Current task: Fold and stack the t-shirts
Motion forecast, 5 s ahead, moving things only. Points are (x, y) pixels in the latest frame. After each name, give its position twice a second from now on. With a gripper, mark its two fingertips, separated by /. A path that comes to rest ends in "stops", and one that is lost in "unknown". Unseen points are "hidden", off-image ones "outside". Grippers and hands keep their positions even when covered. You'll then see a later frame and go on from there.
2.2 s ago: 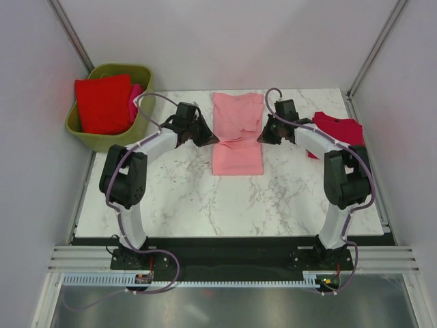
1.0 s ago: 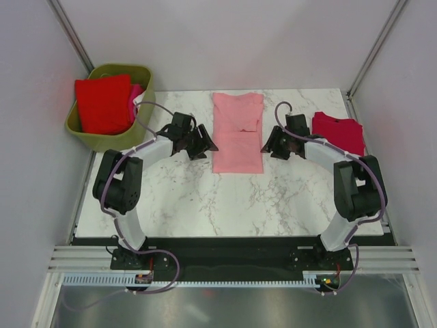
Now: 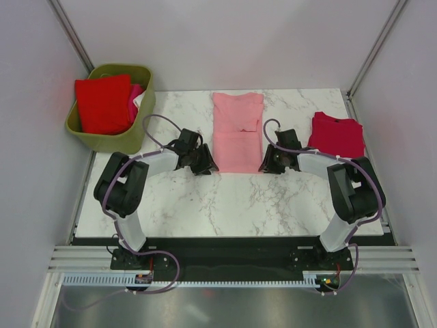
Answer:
pink t-shirt: (238, 133) (238, 137) (238, 141) (238, 148) (238, 154) (237, 150) (237, 146) stops
robot's left gripper: (211, 173)/(218, 169) (215, 171)/(215, 171) (212, 158)/(212, 158) (208, 165)/(208, 165) (212, 141)/(212, 141) (215, 119)/(215, 119) (212, 120)/(220, 114) (211, 132)/(221, 127) (216, 130)/(218, 129) stops
robot's right gripper: (260, 170)/(264, 171) (260, 171)/(260, 171) (263, 162)/(263, 162) (269, 161)/(269, 161) (268, 143)/(268, 143) (265, 124)/(265, 124) (261, 124)/(270, 128) (259, 128)/(268, 133) (257, 126)/(266, 130) (292, 130)/(298, 132) (303, 143)/(309, 143)

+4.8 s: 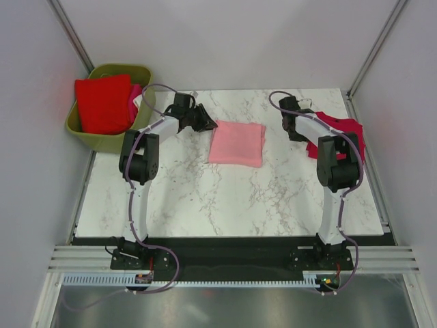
pink t-shirt: (236, 144) (236, 144) (236, 144) (236, 144) (236, 144) (236, 144) (237, 144) (237, 144) (243, 142) (271, 138) (313, 147)
folded crimson t-shirt: (337, 139) (337, 139) (329, 143) (323, 146) (319, 148) (315, 150) stops
robot's left gripper: (215, 128)/(217, 127) (215, 128)/(218, 127) (216, 128)/(218, 127) (215, 130)/(217, 129) (211, 133)/(218, 129) (211, 131)/(219, 126) (213, 127)/(219, 123) (216, 126)/(216, 126) (218, 126)/(218, 126) (248, 126)/(248, 126) (295, 140)/(295, 140)
robot's right gripper: (302, 140)/(308, 141) (307, 147)/(312, 147) (303, 152)/(303, 152) (283, 163)/(291, 162) (261, 131)/(276, 134) (255, 130)/(266, 135) (257, 125)/(265, 129) (259, 126)/(259, 126) (265, 122)/(265, 122) (304, 116)/(304, 116) (352, 129)/(352, 129)

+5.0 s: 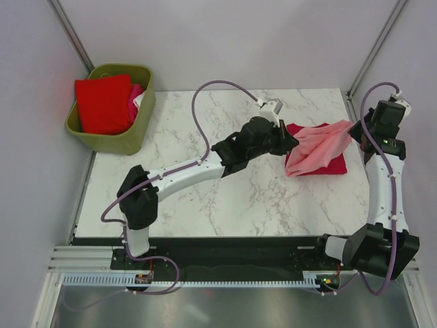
pink t-shirt: (316, 148) (328, 157) (314, 157) (276, 169) (247, 178) (231, 154) stops
robot's left gripper: (297, 142)/(297, 142) (304, 149)/(304, 149) (283, 157)/(283, 157) (240, 174)/(240, 174) (212, 163)/(212, 163) (195, 157)/(203, 152) (194, 150)/(203, 145) (193, 152)/(201, 148) stops
robot's right gripper: (354, 129)/(354, 129) (355, 134)/(355, 134) (338, 128)/(338, 128) (303, 145)/(303, 145) (260, 150)/(260, 150) (234, 126)/(241, 128) (255, 131)/(265, 134) (261, 141)/(268, 143) (261, 145)/(265, 146) (262, 148)/(262, 148) (241, 143)/(241, 143)

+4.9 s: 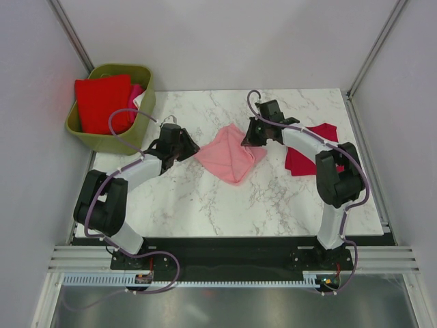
pink t-shirt: (231, 154) (231, 155) (231, 156) (231, 156) (231, 156) (230, 154) (225, 155) (223, 156) stops
robot's left gripper: (191, 151)/(198, 148) (186, 152)/(193, 148) (181, 159)/(189, 154) (195, 165)/(205, 157) (201, 165)/(210, 156) (203, 161)/(207, 157) (202, 144)/(204, 142) (199, 144)/(209, 137) (197, 144)/(206, 138) (202, 140)/(203, 140) (206, 134)/(206, 134)
robot's right gripper: (243, 144)/(243, 144) (218, 145)/(218, 145) (193, 148)/(199, 152) (226, 121)/(237, 127) (234, 128)/(246, 131) (231, 128)/(238, 130) (237, 139)/(241, 140) (243, 139)/(254, 144) (243, 138)/(251, 141) (243, 141)/(243, 141) (249, 139)/(249, 139)

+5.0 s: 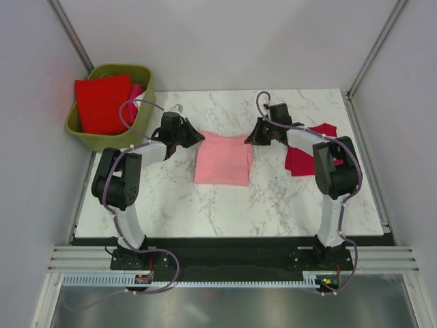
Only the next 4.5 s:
pink t-shirt: (223, 160) (262, 153) (313, 157) (323, 159) (321, 155) (319, 150) (316, 146) stops
folded crimson t-shirt: (315, 150) (315, 150) (315, 150) (315, 150) (315, 150) (315, 147) (314, 143) stops
robot's left gripper: (204, 137)/(204, 137) (240, 137)/(240, 137) (298, 148)/(298, 148) (312, 151)/(312, 151) (305, 138)/(305, 138) (299, 132)/(299, 132) (279, 124)/(292, 119) (249, 113)/(270, 111) (202, 135)/(223, 132) (180, 155)/(201, 153)
robot's right gripper: (247, 142)/(247, 142) (292, 127)/(292, 127) (340, 138)/(340, 138) (353, 139)/(353, 139) (350, 133)/(350, 133) (340, 127)/(340, 127) (328, 117)/(339, 128) (314, 109)/(322, 113) (274, 124)/(281, 125) (261, 145)/(281, 145)

